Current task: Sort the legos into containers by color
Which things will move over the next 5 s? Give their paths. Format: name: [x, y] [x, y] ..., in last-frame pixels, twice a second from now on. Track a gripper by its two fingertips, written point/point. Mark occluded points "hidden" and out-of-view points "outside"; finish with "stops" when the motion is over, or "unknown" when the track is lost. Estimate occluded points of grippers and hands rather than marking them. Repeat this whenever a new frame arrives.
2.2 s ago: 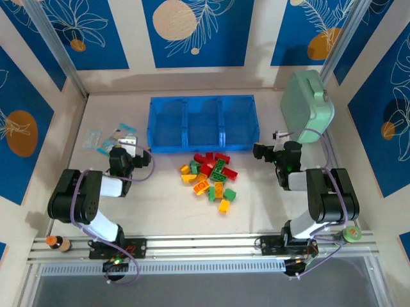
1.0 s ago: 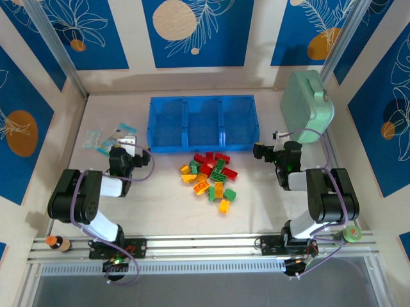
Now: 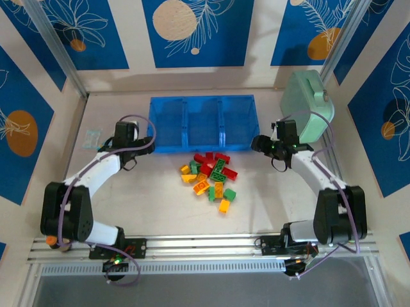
robot's left gripper: [132, 147]/[149, 143] [141, 134]/[154, 131] [151, 128]/[160, 126] [156, 117]/[160, 117] [159, 111]/[162, 110] [147, 108]/[160, 106] [150, 148]/[164, 147] [145, 171]/[160, 171] [142, 179]/[155, 178] stops
robot's right gripper: [256, 144]/[269, 149] [255, 136]/[265, 139] [260, 136]/[268, 139] [257, 138]/[265, 141] [254, 137]/[262, 139] [239, 145]/[254, 146] [209, 161]/[224, 154] [198, 170]/[208, 161] [199, 171]/[208, 161] [201, 167]/[206, 162] [201, 165]/[205, 160]

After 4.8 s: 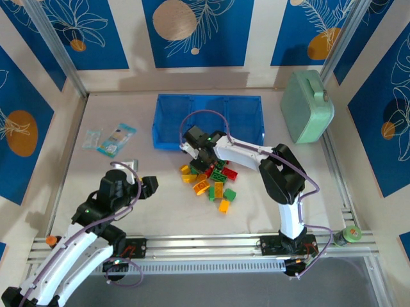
short red brick: [208, 171] hidden [209, 136] [209, 130] [211, 132] [233, 116] [238, 123] [243, 131] [248, 138] stops
robot's left gripper: [141, 179]/[155, 178] [141, 179]/[155, 178] [142, 180]/[156, 179] [143, 180]/[157, 180] [144, 180]/[158, 180] [147, 182]/[161, 182] [157, 181]/[171, 183] [166, 183]/[181, 185] [173, 180]/[188, 182] [179, 180]/[194, 181] [182, 179]/[196, 180]
robot's right gripper: [201, 167]/[205, 162] [200, 149]/[204, 145] [206, 128]/[211, 126] [206, 122]/[212, 121] [208, 125]/[214, 123] [232, 107]/[238, 107] [247, 122]/[253, 122] [239, 125]/[251, 124] [218, 162]/[235, 157] [217, 178]/[238, 173] [229, 176]/[250, 175]

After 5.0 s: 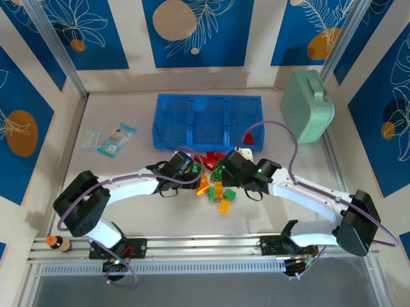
long yellow brick: hidden hidden [186, 191] [185, 196] [185, 196] hidden hidden hidden [181, 128] [181, 127] [176, 128]
small orange square brick: [202, 178] [203, 178] [200, 178] [195, 180] stops
long orange brick: [202, 188] [202, 187] [205, 199] stops
narrow green brick: [211, 194] [211, 194] [215, 204] stops
robot's left gripper: [182, 179]/[197, 180] [185, 174]/[200, 176] [186, 175]/[196, 176] [185, 176]/[191, 176] [181, 176]/[190, 177] [179, 188]/[192, 191] [178, 197]/[185, 198] [167, 144]/[174, 144] [168, 124]/[178, 124] [167, 118]/[181, 117] [152, 129]/[166, 127]

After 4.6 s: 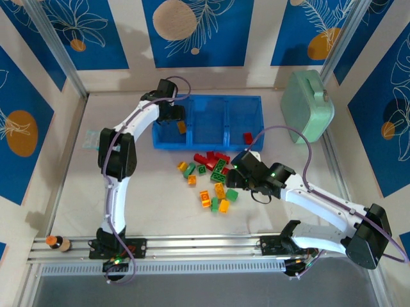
blue three-compartment bin: [208, 123] [202, 123] [195, 124] stops
short red brick: [248, 138] [242, 137] [236, 136] stops
long yellow brick: [181, 127] [175, 129] [168, 130] stops
long green brick: [189, 170] [189, 170] [189, 170] [189, 170] [189, 170] [189, 170] hidden hidden hidden [186, 130] [186, 129]
robot's left gripper: [166, 118]/[180, 117] [150, 130]/[165, 127] [158, 138]/[174, 137] [170, 179]/[185, 181] [173, 182]/[188, 184] [185, 169]/[196, 171] [183, 172]/[192, 173] [184, 170]/[189, 171] [188, 125]/[193, 125] [182, 121]/[198, 123] [163, 154]/[179, 157]
robot's right gripper: [232, 178]/[253, 179] [230, 173]/[251, 174] [225, 173]/[245, 173] [231, 168]/[251, 169] [238, 161]/[258, 162] [238, 168]/[257, 170] [239, 170]/[258, 172] [240, 170]/[259, 172] [238, 173]/[257, 176] [235, 176]/[254, 178] [209, 164]/[225, 157]

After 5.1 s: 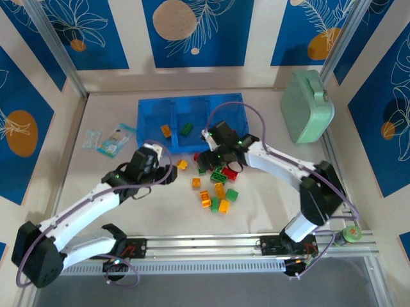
long red brick: [201, 159] hidden [201, 163] hidden hidden [222, 134] stops
robot's left gripper: [158, 168]/[174, 169] [150, 182]/[165, 182] [150, 184]/[164, 184] [150, 184]/[164, 184] [153, 185]/[167, 186] [156, 184]/[171, 185] [170, 168]/[186, 170] [176, 160]/[190, 162] [177, 163]/[187, 165] [175, 165]/[182, 166] [155, 134]/[163, 134]
robot's right gripper: [203, 162]/[218, 154] [194, 162]/[204, 153] [197, 163]/[202, 158] [199, 153]/[202, 150] [229, 124]/[233, 123] [222, 127]/[236, 124] [225, 148]/[240, 146] [230, 171]/[245, 169] [234, 170]/[250, 168] [237, 170]/[252, 169] [235, 174]/[250, 173]

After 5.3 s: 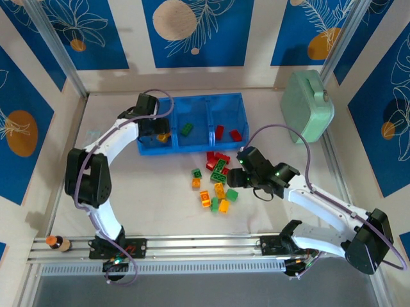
small orange square brick: [196, 183] [196, 183] hidden hidden hidden hidden [154, 145] [157, 145] stops
robot's left gripper: [149, 130]/[165, 128] [147, 146]/[163, 145] [145, 166]/[161, 165] [142, 176]/[158, 175] [141, 179]/[157, 177] [134, 180]/[150, 178] [135, 181]/[151, 179] [148, 180]/[164, 180] [179, 184]/[195, 187] [190, 178]/[206, 181] [190, 173]/[204, 174]
robot's right gripper: [232, 177]/[247, 175] [216, 182]/[231, 178] [195, 186]/[211, 181] [191, 186]/[205, 181] [196, 184]/[202, 182] [167, 143]/[174, 141] [154, 132]/[167, 128] [164, 128]/[179, 123] [205, 142]/[222, 141] [223, 161]/[239, 161] [234, 165]/[251, 167]

